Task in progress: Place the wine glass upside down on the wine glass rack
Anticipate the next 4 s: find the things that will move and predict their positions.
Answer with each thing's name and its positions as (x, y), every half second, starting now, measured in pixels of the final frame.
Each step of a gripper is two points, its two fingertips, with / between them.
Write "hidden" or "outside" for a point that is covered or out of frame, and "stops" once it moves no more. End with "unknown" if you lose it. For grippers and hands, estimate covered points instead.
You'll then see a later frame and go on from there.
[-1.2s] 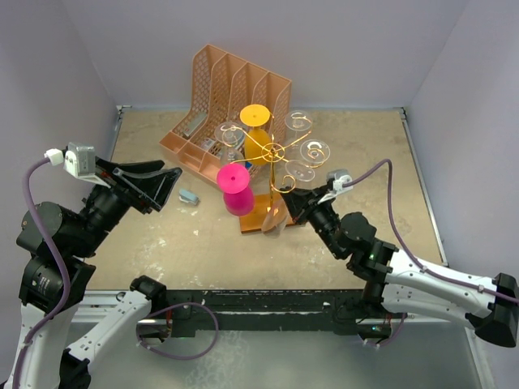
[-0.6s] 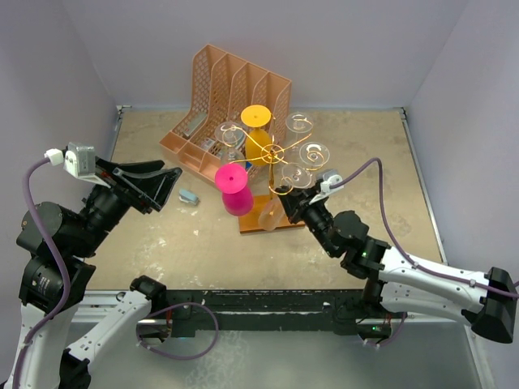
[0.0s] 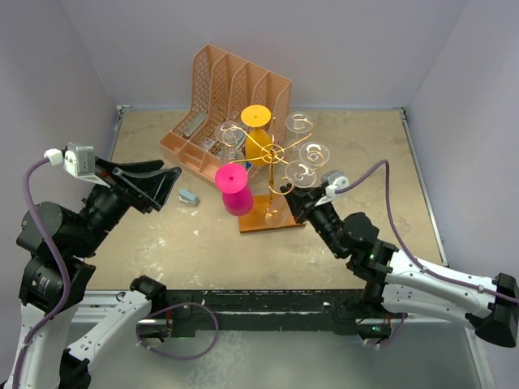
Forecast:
clear wine glass: (286, 197) (280, 199) (275, 203) (279, 202) stops
robot's left gripper: (163, 160)/(178, 166) (163, 160)/(178, 166) (163, 161)/(178, 166) (162, 160)/(178, 166) (157, 160)/(175, 164) (150, 159)/(169, 162) (148, 161)/(169, 162) (133, 164)/(156, 162) (89, 177)/(117, 170)
robot's right gripper: (283, 186)/(284, 185) (274, 188)/(276, 187) (268, 192)/(270, 192) (272, 194)/(274, 193) (274, 194)/(277, 191) (268, 202)/(287, 190) (274, 212)/(293, 196) (336, 174)/(355, 169) (372, 163)/(388, 175)

